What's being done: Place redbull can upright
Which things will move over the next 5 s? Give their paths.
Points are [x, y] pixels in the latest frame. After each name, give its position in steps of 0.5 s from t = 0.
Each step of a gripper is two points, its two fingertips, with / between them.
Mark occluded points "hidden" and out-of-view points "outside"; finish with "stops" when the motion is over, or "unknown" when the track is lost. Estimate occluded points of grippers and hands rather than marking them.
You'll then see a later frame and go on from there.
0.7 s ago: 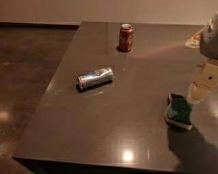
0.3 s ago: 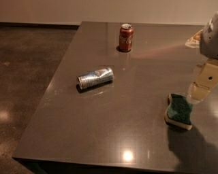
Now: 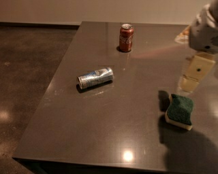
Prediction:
silver and blue Red Bull can: [95, 78] [95, 78] [95, 78] [95, 78] [95, 78] [95, 78] [95, 78] [95, 78] [96, 76] [99, 71] [105, 63]
robot gripper: [183, 93]/[177, 40] [156, 81]/[148, 35] [135, 78]/[125, 36] [120, 80]/[108, 40] [109, 86]/[94, 50] [104, 90]/[89, 57] [99, 92]/[87, 64] [94, 93]/[87, 71] [92, 89]/[88, 71] [93, 81]/[92, 65] [97, 70]/[97, 54]

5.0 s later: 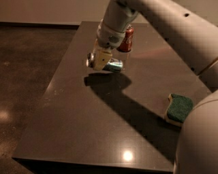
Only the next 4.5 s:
silver and blue Red Bull can: [105, 63] [108, 57] [112, 53] [114, 52] [112, 51] [111, 51] [110, 52] [109, 52] stops
robot gripper: [97, 70]/[97, 54] [101, 61]/[101, 48] [105, 54]/[105, 43] [107, 52]/[109, 42] [105, 50]/[108, 41] [104, 48]/[108, 41] [103, 49]/[108, 42] [103, 50]/[108, 43] [103, 51]/[108, 44] [103, 52]/[108, 45]

